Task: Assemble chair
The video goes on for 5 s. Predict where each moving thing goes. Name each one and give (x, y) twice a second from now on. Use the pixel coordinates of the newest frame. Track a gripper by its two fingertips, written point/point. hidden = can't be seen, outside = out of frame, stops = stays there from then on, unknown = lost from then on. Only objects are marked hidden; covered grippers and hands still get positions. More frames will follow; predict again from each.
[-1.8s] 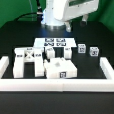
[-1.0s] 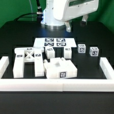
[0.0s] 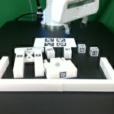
white chair seat: (60, 68) (60, 68) (60, 68) (60, 68) (60, 68) (60, 68) (60, 69) (60, 69) (63, 69) (68, 69) (74, 70)
white chair backrest: (29, 61) (29, 61) (29, 61) (29, 61) (29, 61) (29, 61) (27, 61) (24, 61) stops
gripper: (70, 32)/(81, 28) (57, 44)/(70, 40) (58, 45)/(71, 41) (59, 58)/(73, 52) (59, 60)/(74, 55) (61, 68)/(76, 64) (64, 69)/(74, 66) (69, 68)/(69, 68) (69, 68)/(69, 68) (80, 69)/(81, 69) (83, 70)/(83, 70)

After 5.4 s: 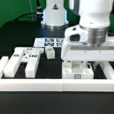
white chair seat: (77, 70) (82, 71) (86, 73) (88, 74) stops
gripper: (87, 70)/(88, 70) (97, 75)/(98, 75) (101, 76)/(102, 76) (87, 76)/(102, 76) (83, 64)/(103, 63) (81, 58)/(101, 57) (66, 53)/(83, 53) (58, 51)/(76, 51) (58, 51)/(75, 51) (62, 50)/(78, 49) (60, 51)/(76, 50)

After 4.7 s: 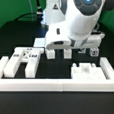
white chair leg: (68, 52) (68, 52) (68, 52) (68, 52) (68, 52) (69, 46) (71, 45) (70, 42) (70, 42) (73, 45) (85, 47)
gripper: (62, 50)/(78, 49) (60, 51)/(76, 51) (59, 51)/(75, 51) (60, 54)/(75, 53) (64, 54)/(71, 54) (65, 50)/(72, 50) (67, 43)/(75, 43) (65, 40)/(73, 40) (65, 40)/(73, 40) (71, 42)/(80, 42) (73, 42)/(82, 42)

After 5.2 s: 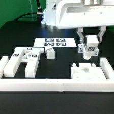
white chair leg: (91, 47) (96, 50) (100, 55) (102, 58) (103, 61) (104, 64) (104, 65) (104, 66) stops
gripper: (82, 43)/(92, 42) (90, 45)/(100, 44) (96, 50)/(106, 49) (99, 53)/(108, 52) (100, 56)/(109, 56) (100, 59)/(110, 58) (99, 60)/(109, 59) (99, 62)/(109, 61) (100, 61)/(109, 61) (95, 62)/(113, 60) (91, 59)/(113, 57)

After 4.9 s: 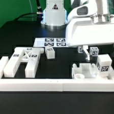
white chair seat: (89, 74) (89, 74) (89, 74) (89, 74) (89, 74) (89, 74) (87, 74) (90, 73) (93, 73) (93, 74) (94, 74)
white chair leg: (104, 67) (104, 67) (104, 67) (104, 67) (104, 67) (103, 67) (101, 67) (103, 66) (105, 65) (106, 66) (107, 66)
gripper: (92, 61)/(113, 59) (92, 55)/(113, 54) (88, 58)/(109, 56) (89, 59)/(110, 57) (91, 63)/(112, 60) (94, 63)/(110, 62) (97, 63)/(107, 62) (97, 61)/(108, 62) (101, 60)/(110, 63) (103, 59)/(110, 63) (103, 58)/(112, 65)

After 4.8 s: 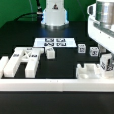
gripper: (105, 59)/(110, 64) (100, 57)/outside (97, 58)/outside (98, 60)/outside (103, 61)/outside (104, 61)/outside (103, 60)/(112, 63) (103, 60)/(111, 64) (99, 58)/outside (97, 60)/outside (96, 62)/outside

